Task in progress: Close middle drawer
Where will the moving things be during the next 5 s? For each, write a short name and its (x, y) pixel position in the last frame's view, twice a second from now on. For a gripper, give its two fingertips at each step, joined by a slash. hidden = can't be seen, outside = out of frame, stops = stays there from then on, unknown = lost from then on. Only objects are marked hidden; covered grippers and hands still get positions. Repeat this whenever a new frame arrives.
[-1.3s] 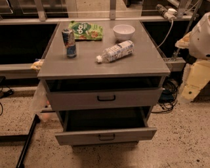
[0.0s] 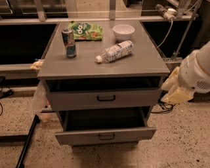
robot gripper with yellow fingers: (162, 88)/(162, 100) (157, 99)/(158, 106) (155, 103)/(156, 109) (153, 117)/(155, 121) (150, 126)/(151, 130) (145, 133)/(146, 137) (139, 140)/(140, 143) (135, 139)/(136, 142) (131, 140)/(132, 143) (132, 140)/(132, 142) (133, 138)/(133, 140)

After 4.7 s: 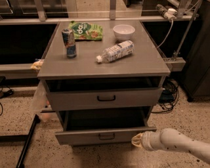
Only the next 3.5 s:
gray drawer with black handle: (105, 125) (105, 125) (105, 124) (105, 120) (105, 117) (105, 114) stops
robot gripper with yellow fingers: (132, 140)/(132, 142) (133, 137)/(133, 140) (133, 134)/(133, 137) (131, 130)/(131, 133) (130, 126)/(130, 128) (128, 122)/(129, 125) (128, 122)/(128, 124) (132, 131)/(132, 133)

